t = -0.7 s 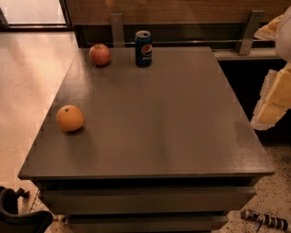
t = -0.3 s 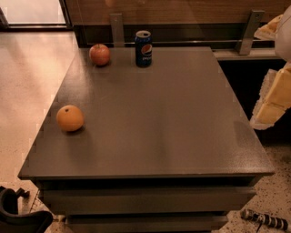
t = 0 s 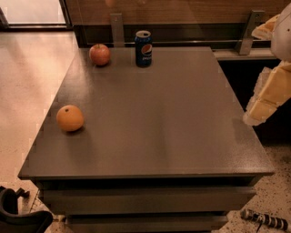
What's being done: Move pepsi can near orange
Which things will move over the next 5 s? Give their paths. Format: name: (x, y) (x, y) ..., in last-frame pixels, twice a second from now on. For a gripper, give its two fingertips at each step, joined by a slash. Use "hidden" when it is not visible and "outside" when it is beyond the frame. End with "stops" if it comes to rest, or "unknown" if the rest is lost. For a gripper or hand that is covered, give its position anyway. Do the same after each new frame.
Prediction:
robot gripper: (248, 121)/(254, 33) (214, 102)/(238, 39) (189, 80)/(224, 33) (173, 62)/(214, 23) (168, 58)/(210, 21) (162, 55)/(202, 21) (151, 49)/(189, 20) (143, 44)/(178, 21) (138, 45)/(171, 24) (134, 46)/(164, 28) (134, 44)/(153, 32)

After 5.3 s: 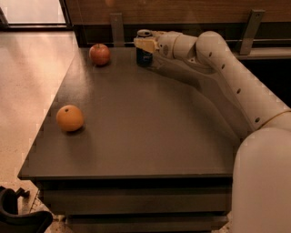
blue pepsi can: (145, 48) (143, 48) (143, 46) (154, 41) (160, 41) (155, 50) (137, 69) (119, 87) (103, 106) (98, 113) (99, 111)
robot gripper: (135, 42)/(146, 34) (134, 42)/(145, 34) (134, 40)/(145, 31) (145, 34)/(157, 25) (150, 34)/(163, 23) (145, 43)/(159, 30) (124, 63)/(140, 49) (106, 83)/(122, 67) (90, 103)/(105, 86) (83, 110)/(99, 92) (85, 108)/(100, 91)

